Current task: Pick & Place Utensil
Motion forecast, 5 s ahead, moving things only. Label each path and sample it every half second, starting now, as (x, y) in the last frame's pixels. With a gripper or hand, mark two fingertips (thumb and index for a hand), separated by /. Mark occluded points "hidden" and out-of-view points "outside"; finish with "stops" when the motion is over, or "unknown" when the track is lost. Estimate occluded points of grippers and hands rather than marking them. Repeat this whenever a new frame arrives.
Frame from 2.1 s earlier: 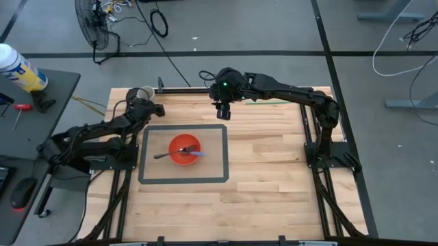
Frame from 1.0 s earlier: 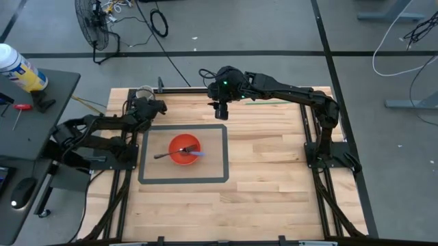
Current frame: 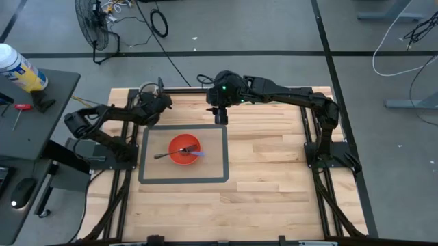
robot's left gripper: (146, 100)/(161, 95) (145, 96)/(160, 92) (147, 103)/(162, 99) (151, 104)/(166, 102) (156, 105)/(171, 103) (159, 106)/(173, 103) (161, 102)/(174, 96) (163, 89)/(177, 83) (168, 93)/(181, 86) (163, 101)/(174, 90) (160, 102)/(171, 93)
robot's right gripper: (207, 110)/(207, 100) (207, 110)/(207, 101) (210, 112)/(210, 103) (219, 118)/(219, 110) (237, 121)/(238, 113) (241, 124)/(242, 116) stops

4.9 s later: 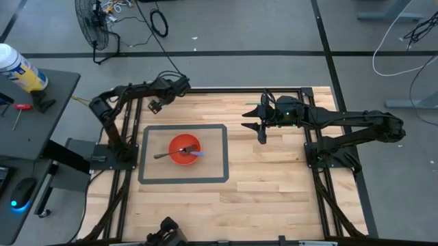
white cup: hidden hidden hidden hidden hidden (148, 93) (147, 93) (147, 95) (148, 101) (149, 112) (149, 124)
robot's left gripper: (159, 103)/(170, 94) (157, 103)/(167, 92) (154, 104)/(164, 94) (150, 101)/(160, 90) (148, 100)/(159, 89) (146, 99)/(156, 89) (143, 98)/(153, 88) (147, 98)/(156, 90) (145, 112)/(153, 102) (145, 119)/(155, 110) (144, 128)/(154, 119)

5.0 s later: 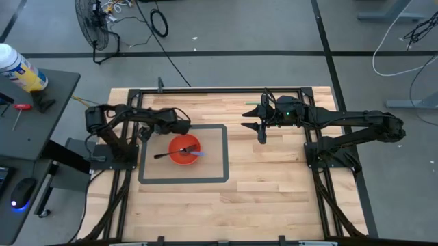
robot's left gripper: (144, 128)/(154, 119) (144, 130)/(155, 121) (146, 131)/(159, 121) (147, 133)/(160, 124) (149, 136)/(163, 127) (155, 131)/(171, 123) (178, 125)/(194, 117) (197, 116)/(213, 112) (192, 95)/(207, 106) (185, 98)/(200, 108) (175, 97)/(191, 106)
robot's right gripper: (241, 124)/(242, 115) (241, 124)/(242, 115) (241, 124)/(242, 115) (241, 124)/(242, 115) (241, 124)/(242, 115) (241, 124)/(242, 115) (241, 124)/(242, 116) (242, 132)/(241, 123) (240, 127)/(239, 119) (243, 114)/(246, 107) (250, 105)/(252, 99)

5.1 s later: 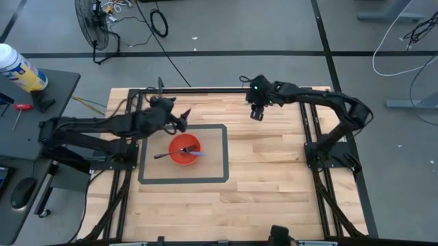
green straw: (270, 103) (270, 103) (270, 103) (270, 106) (270, 108) (268, 110) (232, 113) (216, 120) (203, 126) (201, 130) (201, 130)
hand on the right: outside (285, 231)/(294, 225) (287, 230)/(294, 226) (282, 234)/(288, 229) (275, 231)/(285, 232) outside outside outside outside outside outside
robot's left gripper: (177, 98)/(191, 109) (174, 99)/(186, 112) (177, 104)/(188, 118) (177, 106)/(188, 119) (180, 110)/(190, 124) (180, 114)/(188, 129) (178, 113)/(187, 127) (188, 123)/(190, 142) (198, 120)/(202, 138) (203, 121)/(205, 139) (204, 123)/(205, 133)
robot's right gripper: (251, 106)/(253, 99) (258, 103)/(259, 97) (259, 106)/(260, 101) (260, 107)/(260, 105) (258, 108)/(259, 107) (253, 107)/(253, 106) (225, 108)/(226, 107) (206, 112)/(206, 111) (200, 122)/(200, 121) (199, 129)/(199, 127) (199, 129)/(199, 128)

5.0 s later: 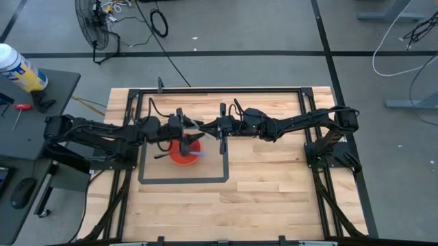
green straw: (201, 130) (200, 129) (193, 126) (160, 108) (147, 105) (151, 114) (156, 120) stops
robot's left gripper: (204, 123)/(205, 133) (204, 128)/(204, 129) (200, 123)/(200, 123) (160, 100)/(160, 100) (150, 104)/(150, 104) (152, 109)/(154, 111) (143, 106)/(151, 113) (163, 117)/(167, 126) (177, 131)/(177, 140) (168, 133)/(167, 143) (165, 134)/(164, 144)
robot's right gripper: (199, 129)/(199, 128) (198, 129)/(199, 126) (207, 131)/(207, 119) (207, 146)/(206, 134) (206, 144)/(206, 132) (207, 144)/(206, 132) (214, 146)/(213, 134) (232, 141)/(232, 134) (257, 136)/(257, 131) (272, 136)/(272, 134) (277, 138)/(277, 138)

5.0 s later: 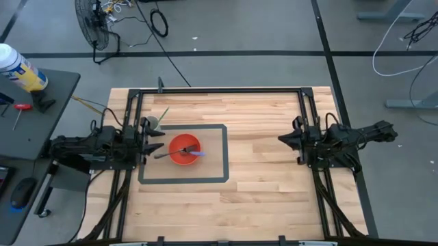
robot's left gripper: (165, 134)/(164, 144) (165, 132)/(164, 141) (167, 136)/(166, 145) (167, 137)/(166, 145) (166, 141)/(166, 143) (169, 145)/(169, 146) stops
robot's right gripper: (277, 138)/(277, 138) (279, 138)/(279, 138) (276, 139)/(276, 138) (275, 141)/(275, 141) (275, 141)/(275, 140) (275, 141)/(275, 140) (275, 141)/(275, 140) (275, 141)/(275, 140) (272, 145)/(272, 144) stops

